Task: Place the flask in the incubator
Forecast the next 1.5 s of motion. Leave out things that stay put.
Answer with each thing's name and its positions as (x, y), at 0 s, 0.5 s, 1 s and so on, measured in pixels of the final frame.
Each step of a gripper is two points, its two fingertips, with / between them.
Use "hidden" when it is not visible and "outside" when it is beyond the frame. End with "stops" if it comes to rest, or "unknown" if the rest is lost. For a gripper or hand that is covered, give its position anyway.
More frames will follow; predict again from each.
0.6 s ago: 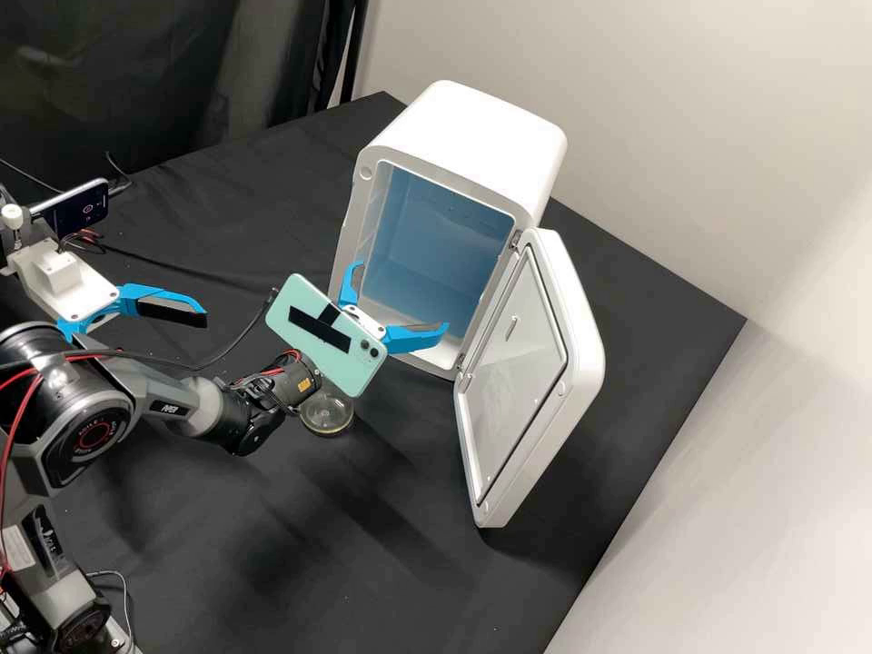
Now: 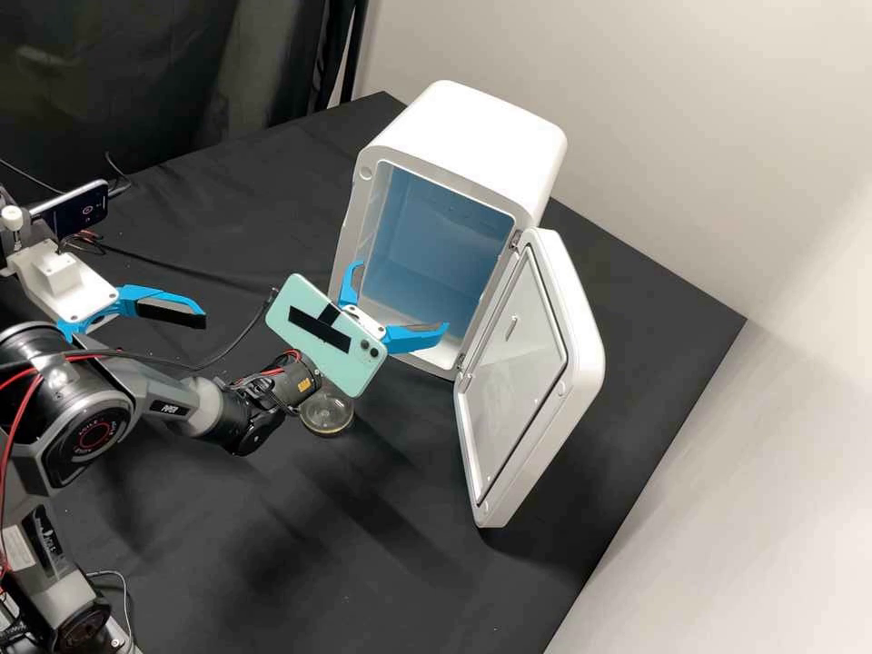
robot's left gripper: (78, 385)/(193, 313) (92, 402)/(197, 331) (137, 392)/(222, 324) (152, 392)/(229, 325)

